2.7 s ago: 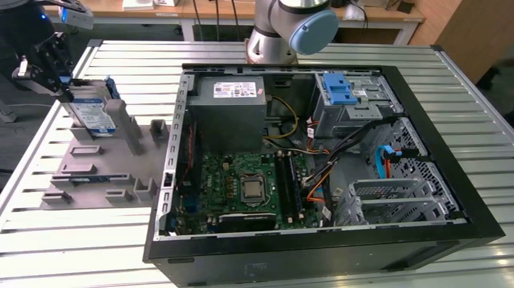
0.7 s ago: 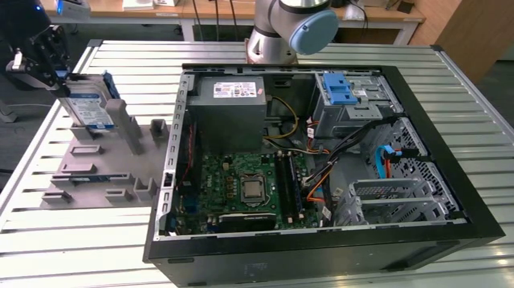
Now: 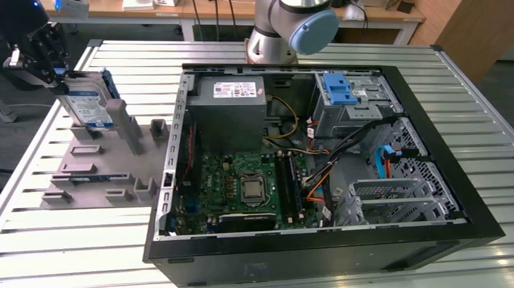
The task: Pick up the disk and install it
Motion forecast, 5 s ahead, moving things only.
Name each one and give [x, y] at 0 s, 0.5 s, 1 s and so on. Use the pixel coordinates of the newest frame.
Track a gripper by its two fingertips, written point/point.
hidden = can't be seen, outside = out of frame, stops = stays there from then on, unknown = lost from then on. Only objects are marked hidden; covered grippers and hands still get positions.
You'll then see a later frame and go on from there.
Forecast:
hard disk in blue caddy: [92, 102] [91, 100] [91, 99] [90, 98] [90, 98] [90, 97] [89, 96] [88, 94] [87, 92] [85, 90] [84, 88]
gripper: [69, 85]/[64, 94] [68, 83]/[62, 92] [68, 82]/[62, 92] [68, 82]/[62, 92] [67, 82]/[61, 91] [66, 80]/[61, 90] [65, 79]/[59, 88] [64, 77]/[58, 86] [63, 74]/[57, 84] [61, 72]/[55, 81] [60, 70]/[54, 80]

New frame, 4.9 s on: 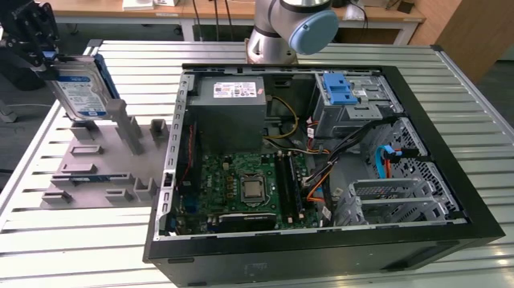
hard disk in blue caddy: [84, 88] [84, 87] [83, 86] [83, 85] [82, 83] [82, 83] [81, 82] [81, 81] stops
gripper: [60, 71]/[54, 80] [59, 69]/[53, 78] [59, 68]/[52, 77] [58, 66]/[51, 76] [57, 65]/[50, 74] [56, 64]/[50, 74] [56, 64]/[49, 73] [55, 62]/[49, 72] [54, 61]/[48, 70] stops

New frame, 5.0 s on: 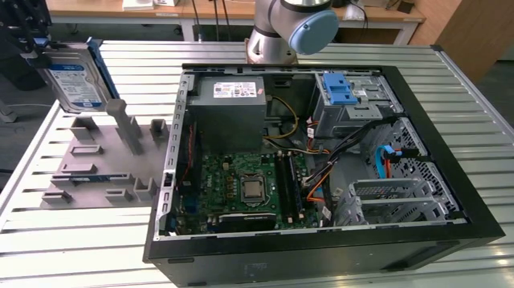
hard disk in blue caddy: [79, 78] [78, 76] [78, 75] [78, 74] [77, 72] [76, 71] [76, 70] [75, 68] [74, 66] stops
gripper: [53, 59]/[46, 68] [52, 58]/[45, 67] [52, 56]/[45, 65] [52, 55]/[45, 64] [52, 54]/[45, 63] [51, 52]/[44, 61] [50, 50]/[43, 59] [49, 48]/[42, 58] [48, 46]/[41, 56] [47, 45]/[40, 54] [46, 43]/[39, 52]

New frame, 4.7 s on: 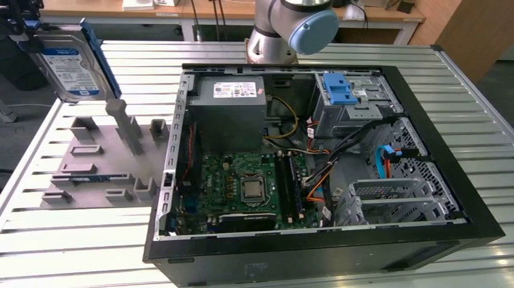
hard disk in blue caddy: [73, 63] [72, 61] [71, 59] [70, 57] [69, 55] stops
gripper: [47, 44]/[39, 53] [46, 42]/[38, 51] [45, 40]/[37, 49] [43, 37]/[35, 46] [42, 35]/[34, 44] stops

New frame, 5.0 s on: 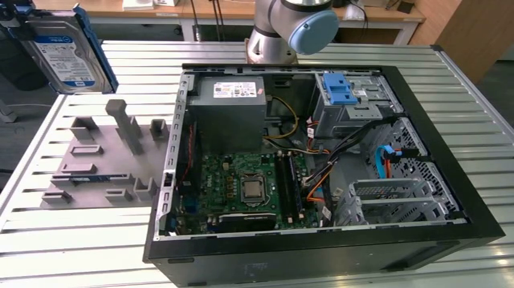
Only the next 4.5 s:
hard disk in blue caddy: [67, 52] [66, 51] [65, 49] [63, 47] [62, 44] [60, 41] [59, 38] [57, 34] [54, 29] [51, 25]
gripper: [40, 31]/[32, 41] [40, 31]/[32, 40] [39, 29]/[30, 38] [37, 26]/[29, 35] [35, 23]/[26, 32] [32, 19]/[24, 28] [30, 15]/[21, 24] [27, 11]/[18, 20] [25, 7]/[15, 15] [22, 2]/[12, 11]

